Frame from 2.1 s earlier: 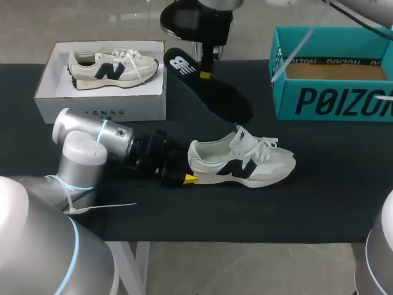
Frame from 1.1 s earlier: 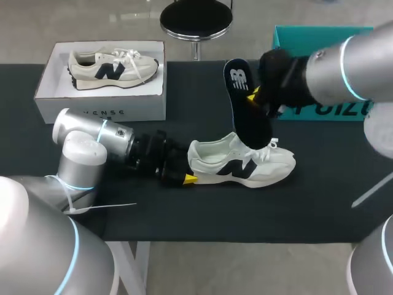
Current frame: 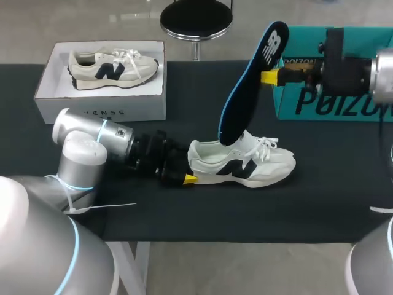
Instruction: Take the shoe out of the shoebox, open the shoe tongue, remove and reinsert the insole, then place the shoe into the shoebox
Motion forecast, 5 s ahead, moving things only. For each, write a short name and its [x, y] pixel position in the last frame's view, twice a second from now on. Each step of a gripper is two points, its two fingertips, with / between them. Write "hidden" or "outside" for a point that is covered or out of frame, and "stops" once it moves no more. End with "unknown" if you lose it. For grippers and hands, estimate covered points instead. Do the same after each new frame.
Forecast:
black and blue insole: [251, 86] [246, 85] [242, 87] [238, 91] [242, 103] [249, 106] [252, 104] stops
robot's left gripper: [201, 158]/[197, 180] [201, 158]/[197, 180] [201, 158]/[197, 180] [201, 158]/[197, 180] [201, 158]/[197, 180] [201, 158]/[197, 180] [201, 158]/[197, 180] [201, 158]/[197, 180] [201, 159]/[197, 180] [198, 154]/[194, 178] [195, 150]/[188, 175]
robot's right gripper: [261, 77]/[262, 76] [257, 75]/[257, 75] [254, 74]/[254, 74] [248, 78]/[249, 78] [251, 88]/[252, 88] [259, 91]/[259, 91] stops

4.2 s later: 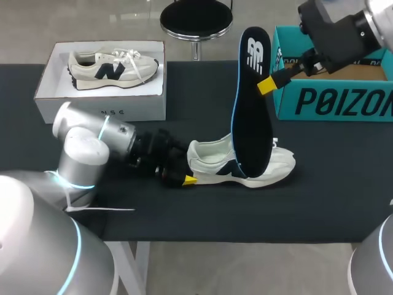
robot's left gripper: [200, 158]/[196, 181] [195, 153]/[191, 177] [191, 143]/[183, 167] [194, 130]/[184, 153] [194, 128]/[184, 149] [180, 128]/[170, 150] [194, 116]/[184, 139] [217, 120]/[209, 143] [227, 133]/[221, 155] [231, 141]/[227, 155] [229, 149]/[228, 150]

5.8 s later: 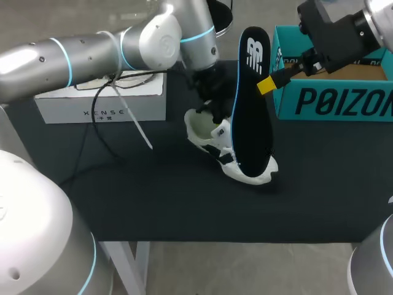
white sneaker with black logo: [232, 148] [229, 146] [232, 151] [234, 156] stops
robot's left gripper: [226, 130]/[225, 131] [229, 127]/[228, 128] [236, 135]/[235, 135] [240, 145]/[239, 145] [255, 140]/[238, 140] [254, 111]/[225, 119] [223, 103]/[196, 118] [217, 100]/[196, 124] [216, 56]/[202, 84] [191, 69]/[183, 93] [180, 82]/[186, 102]

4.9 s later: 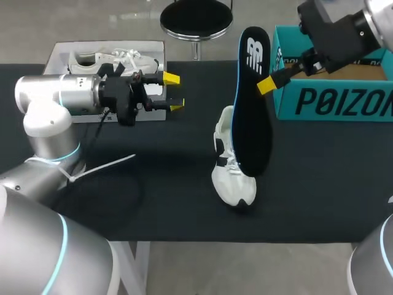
black and blue insole: [252, 104] [252, 104] [252, 104] [252, 104] [254, 106] [263, 115] [260, 119] [251, 118] [245, 115] [236, 111] [218, 106]
robot's left gripper: [180, 82]/[184, 102] [184, 79]/[196, 99] [189, 87]/[197, 104] [196, 95]/[201, 111] stops
robot's right gripper: [260, 90]/[260, 90] [260, 90]/[260, 90] [260, 90]/[260, 90] [260, 90]/[260, 90] [260, 90]/[260, 89] [273, 101]/[274, 101] [266, 101]/[267, 101] [253, 109]/[254, 109] [246, 103]/[247, 104] [242, 91]/[242, 92] [221, 87]/[222, 87]

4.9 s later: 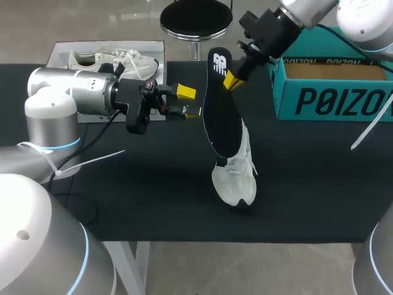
black and blue insole: [222, 105] [206, 111] [206, 111] [207, 111] [209, 110] [210, 112] [209, 114] [211, 117] [213, 120] [210, 111] [208, 103]
robot's left gripper: [195, 95]/[200, 111] [195, 95]/[200, 111] [196, 95]/[199, 112] [200, 97]/[201, 108] [205, 102]/[205, 103] [206, 103]/[206, 104] [205, 104]/[205, 105] [206, 104]/[206, 105] [210, 109]/[210, 111] [207, 108]/[207, 110] [206, 105]/[206, 107]
robot's right gripper: [225, 87]/[226, 87] [209, 92]/[210, 92] [206, 93]/[207, 94] [209, 92]/[210, 92] [212, 93]/[213, 93] [212, 90]/[221, 94] [232, 87]/[257, 95] [250, 88]/[278, 94] [250, 85]/[278, 90] [255, 82]/[284, 84] [255, 83]/[285, 84]

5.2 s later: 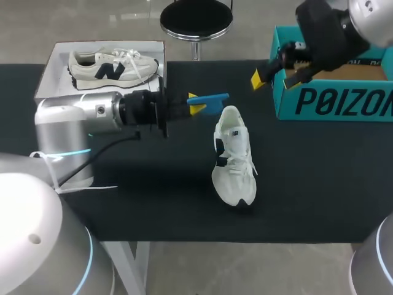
black and blue insole: [208, 103] [208, 95] [211, 86] [211, 84] [210, 84] [209, 95] [207, 95] [209, 93] [211, 90] stops
robot's left gripper: [205, 103]/[205, 104] [205, 98]/[205, 100] [208, 96]/[208, 97] [208, 94]/[208, 95] [207, 88]/[207, 88] [207, 96]/[207, 94] [202, 98]/[202, 97] [206, 94]/[206, 93] stops
robot's right gripper: [254, 85]/[283, 86] [259, 76]/[288, 74] [260, 78]/[289, 77] [260, 76]/[289, 74] [258, 75]/[287, 73] [258, 76]/[286, 73] [260, 73]/[288, 71] [258, 67]/[286, 65] [254, 69]/[285, 58] [262, 64]/[297, 57] [253, 74]/[284, 62]

